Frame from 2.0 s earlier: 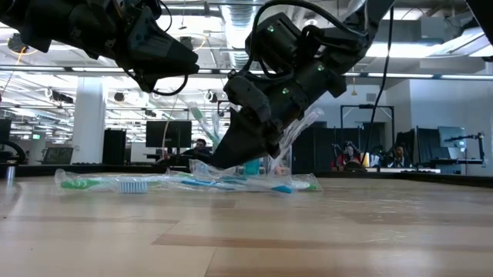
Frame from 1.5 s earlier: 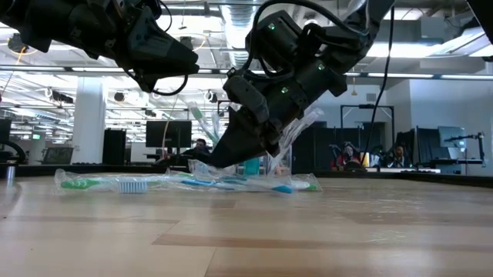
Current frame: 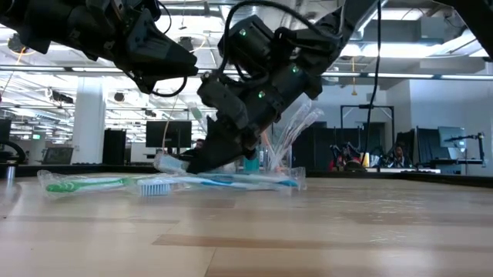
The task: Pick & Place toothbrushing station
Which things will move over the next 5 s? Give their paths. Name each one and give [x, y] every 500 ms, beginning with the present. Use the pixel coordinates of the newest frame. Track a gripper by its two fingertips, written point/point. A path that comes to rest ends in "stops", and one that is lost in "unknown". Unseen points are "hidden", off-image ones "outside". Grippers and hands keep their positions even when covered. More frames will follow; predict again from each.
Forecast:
wrapped blue and white toothbrush: [230, 174] [227, 147] [257, 113] [258, 96] [261, 83] [265, 84] [270, 86] [274, 86] [279, 82] [283, 78] [286, 78]
robot's right gripper: [190, 173]/[190, 173] [187, 143]/[187, 143] [218, 104]/[218, 104] [234, 75]/[234, 75] [233, 68]/[233, 68] [234, 65]/[234, 65] [234, 71]/[234, 71] [251, 60]/[251, 60] [261, 49]/[261, 49] [271, 47]/[271, 47] [274, 68]/[274, 68]

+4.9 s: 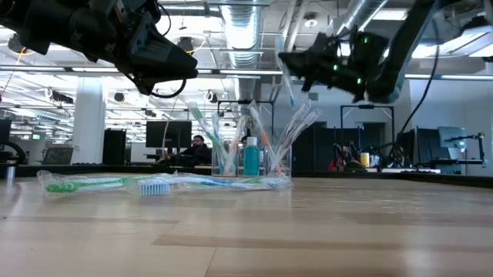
wrapped blue and white toothbrush: [287, 75] [284, 92] [281, 107] [279, 115] [276, 123] [273, 129] [273, 129] [273, 129] [272, 130] [267, 134] [265, 137]
robot's right gripper: [278, 56]/[278, 56] [270, 78]/[270, 78] [269, 82]/[269, 82] [261, 96]/[261, 96] [259, 99]/[259, 99] [259, 101]/[259, 101] [260, 101]/[260, 102] [261, 101]/[261, 102] [261, 100]/[261, 101] [262, 98]/[261, 101] [264, 94]/[264, 97]

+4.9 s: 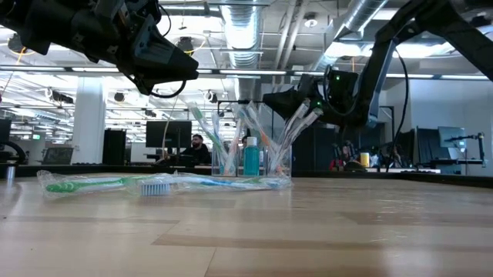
robot's right gripper: [263, 96]/[262, 99] [252, 99]/[252, 102] [239, 96]/[239, 99] [243, 88]/[244, 90] [243, 95]/[244, 96] [242, 97]/[243, 98] [240, 104]/[242, 104] [239, 102]/[241, 103] stops

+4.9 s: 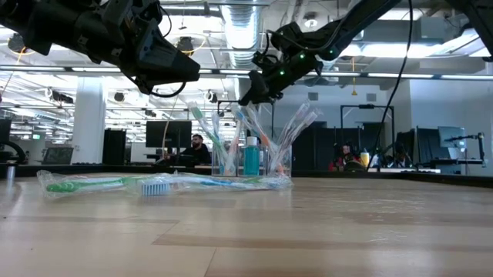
wrapped blue and white toothbrush: [262, 138] [262, 138] [262, 138] [261, 139] [262, 140] [263, 140] [267, 136] [271, 133] [274, 132] [277, 130] [278, 134]
robot's right gripper: [239, 103]/[241, 103] [240, 104]/[242, 105] [235, 100]/[237, 101] [232, 108]/[234, 108] [232, 110]/[234, 110] [237, 113]/[237, 113] [242, 103]/[242, 103] [258, 98]/[258, 98] [266, 106]/[266, 106] [273, 105]/[273, 105] [277, 109]/[277, 109]

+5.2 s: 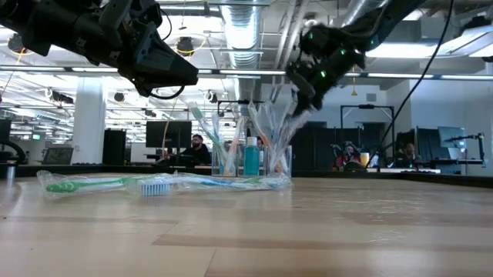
robot's right gripper: [280, 119]/[280, 119] [282, 119]/[282, 119] [278, 90]/[278, 90] [265, 57]/[265, 60] [274, 52]/[273, 55] [269, 78]/[266, 81] [239, 125]/[236, 127] [218, 164]/[216, 164] [225, 170]/[224, 169] [229, 173]/[226, 169] [236, 177]/[232, 173]

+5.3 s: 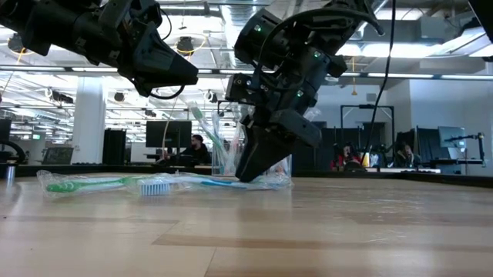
wrapped white and green toothbrush: [230, 182] [237, 181] [243, 182] [243, 180] [229, 154] [239, 90] [221, 151] [214, 176] stops
robot's left gripper: [197, 81]/[197, 74] [197, 81]/[197, 74] [197, 81]/[197, 74] [197, 81]/[197, 74] [198, 80]/[198, 73] [198, 81]/[199, 75] [207, 45]/[208, 36] [208, 37]/[207, 28] [207, 36]/[205, 27] [206, 40]/[204, 31] [206, 40]/[204, 31]
robot's right gripper: [242, 182]/[238, 178] [247, 185]/[243, 181] [245, 182]/[245, 181] [246, 176]/[246, 176] [233, 149]/[233, 149] [241, 87]/[241, 87] [246, 18]/[246, 18] [266, 55]/[266, 55] [259, 128]/[259, 128] [223, 160]/[220, 159] [217, 181]/[213, 178]

